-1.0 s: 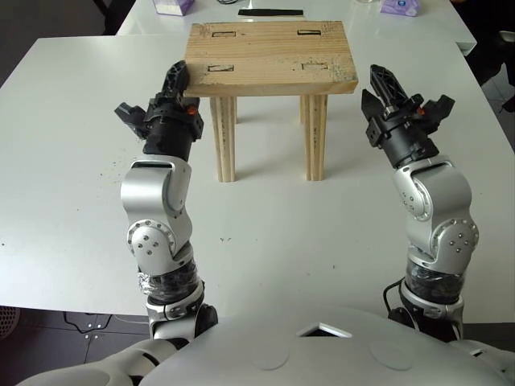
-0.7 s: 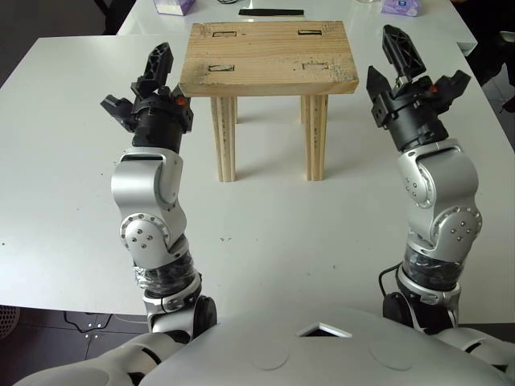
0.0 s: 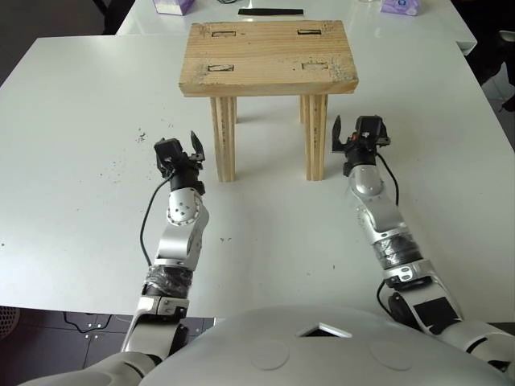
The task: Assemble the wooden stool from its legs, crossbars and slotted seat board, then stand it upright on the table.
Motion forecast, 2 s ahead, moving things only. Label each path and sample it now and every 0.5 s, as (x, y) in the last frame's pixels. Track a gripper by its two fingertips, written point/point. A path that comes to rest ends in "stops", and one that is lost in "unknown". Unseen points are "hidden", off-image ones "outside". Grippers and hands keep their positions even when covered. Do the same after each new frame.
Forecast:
wooden stool: (270, 83) (272, 82) (282, 80) (280, 80) (276, 80)
left gripper: (163, 138)/(192, 131) (173, 123)/(192, 118) (193, 105)/(212, 99) (174, 115)/(198, 108) (156, 119)/(184, 111)
right gripper: (376, 116)/(339, 115) (367, 103)/(340, 104) (370, 80)/(343, 84) (367, 87)/(340, 89) (366, 100)/(339, 97)

